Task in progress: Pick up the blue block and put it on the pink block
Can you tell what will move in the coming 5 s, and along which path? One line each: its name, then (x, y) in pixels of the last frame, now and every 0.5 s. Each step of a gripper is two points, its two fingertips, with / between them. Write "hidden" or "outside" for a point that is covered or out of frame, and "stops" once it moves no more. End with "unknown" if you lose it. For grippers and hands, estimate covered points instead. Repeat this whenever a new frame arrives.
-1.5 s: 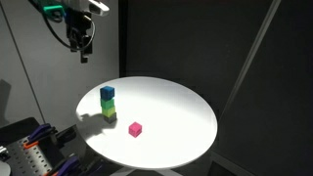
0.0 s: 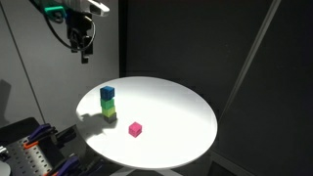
gripper: (84, 64)/(74, 54) (92, 64)/(82, 55) (102, 64)/(91, 57) (109, 66)/(97, 61) (113, 72)/(102, 68) (114, 77)/(104, 72) (114, 80)/(104, 76) (112, 85)/(102, 81) (112, 88)/(101, 85) (113, 91)/(102, 87) (113, 93)/(102, 90)

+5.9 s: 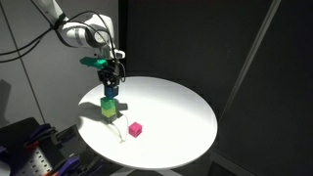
blue block: (111, 91) (115, 88) (119, 86) (124, 85) (128, 88) (129, 95) (129, 103) (129, 107) (130, 109) (130, 110) (132, 113)
gripper: (114, 92)/(107, 90) (116, 87)/(109, 85) (120, 85)/(113, 83) (126, 85)/(119, 83) (130, 89)/(124, 86) (130, 97)/(124, 93) (130, 104)/(124, 100) (131, 110)/(126, 106) (131, 110)/(126, 106) (131, 112)/(126, 107) (133, 114)/(128, 109)

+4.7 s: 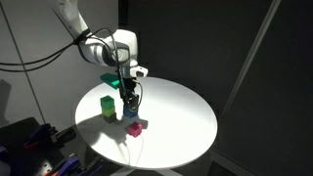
blue block: (131, 111) (133, 115) (134, 119) (135, 121) (135, 122) stops
gripper: (132, 112)/(127, 108) (134, 116)/(129, 112) (135, 119)/(130, 115) (136, 121)/(131, 117) (137, 122)/(132, 117) (137, 121)/(131, 117) (138, 124)/(132, 120) (141, 125)/(131, 118) (142, 124)/(132, 117) (143, 120)/(133, 114) (141, 118)/(131, 111)

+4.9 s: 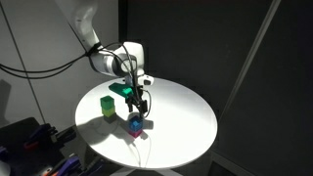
gripper: (142, 119)/(132, 112) (137, 113)/(127, 107) (130, 107)/(120, 101) (124, 105)/(114, 98) (121, 100)/(111, 93) (120, 94)/(110, 87) (116, 89)/(106, 82) (111, 87)/(100, 80) (108, 87)/(97, 81) stops

